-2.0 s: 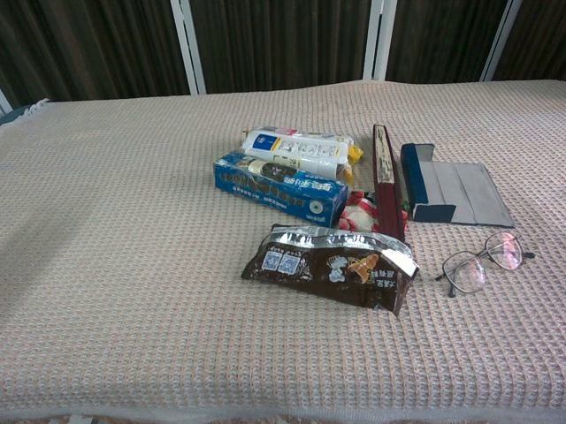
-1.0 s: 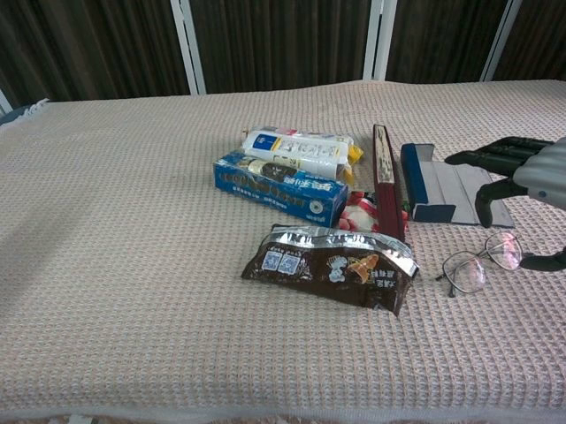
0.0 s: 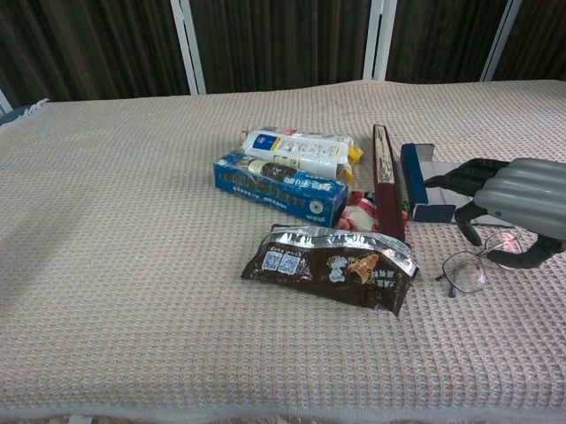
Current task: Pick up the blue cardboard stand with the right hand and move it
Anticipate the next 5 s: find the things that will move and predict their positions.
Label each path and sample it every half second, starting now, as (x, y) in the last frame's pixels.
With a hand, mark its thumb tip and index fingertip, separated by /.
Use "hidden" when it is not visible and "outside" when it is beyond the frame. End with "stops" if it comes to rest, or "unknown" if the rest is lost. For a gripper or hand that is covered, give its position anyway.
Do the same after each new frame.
wire-rimmed eyeglasses: (484, 263) (485, 263) (487, 254) (519, 199) (516, 159) (457, 171) (440, 180) (429, 183) stops
right robot hand: (489, 255)/(478, 244) (484, 255)/(480, 253) (486, 246)/(483, 244) (517, 191)/(515, 188) (517, 151)/(515, 148) (463, 166)/(460, 163) (446, 174)/(441, 170) (448, 180)/(426, 164) (489, 176)/(451, 146) (553, 205)/(504, 174) (526, 218)/(493, 195)

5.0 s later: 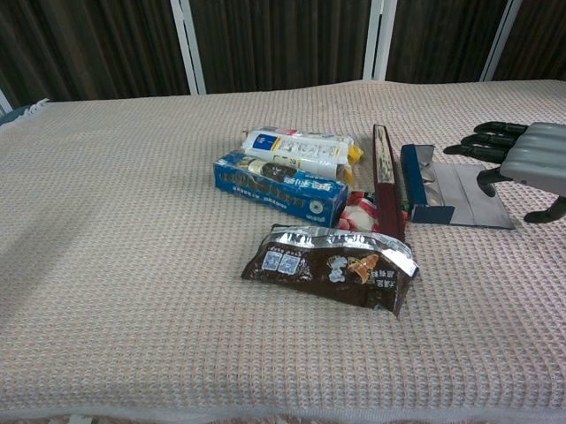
wire-rimmed eyeglasses: (428, 184) (428, 184) (428, 184) (428, 184) (422, 181) (400, 170) (400, 170) (400, 170) (401, 170) (427, 181) (477, 220)
dark blue folding glasses case: (449, 189) (449, 189) (449, 189) (448, 189) (441, 187) (418, 174) (411, 173) (410, 172) (414, 173) (439, 181) (490, 222)
dark red folding fan: (387, 185) (387, 185) (387, 185) (387, 185) (383, 185) (365, 182) stops
right robot hand: (526, 218)/(493, 195) (513, 218)/(488, 201) (511, 218)/(487, 204) (509, 218)/(489, 208) (500, 216)/(486, 208) (470, 185)/(455, 175) (441, 181)/(429, 172) (439, 180)/(427, 172) (449, 180)/(440, 175) (480, 184)/(473, 179) (540, 224)/(534, 220)

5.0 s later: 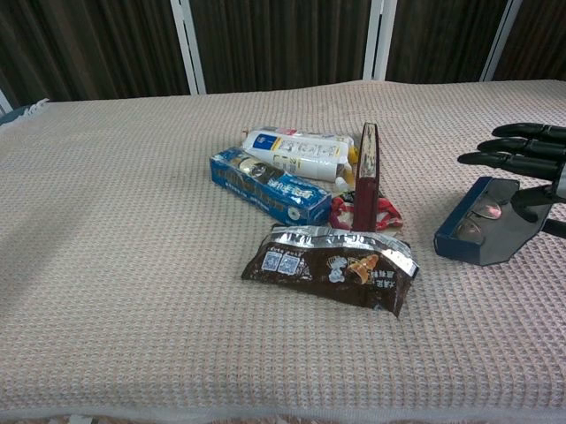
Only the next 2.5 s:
wire-rimmed eyeglasses: (477, 220) (469, 222) (460, 221) hidden hidden hidden
dark blue folding glasses case: (490, 222) (474, 220) (460, 214) (448, 204) stops
right robot hand: (540, 224)/(534, 220) (496, 213)/(486, 206) (460, 201)/(447, 193) (432, 185)/(414, 182) (457, 175)/(437, 156) outside

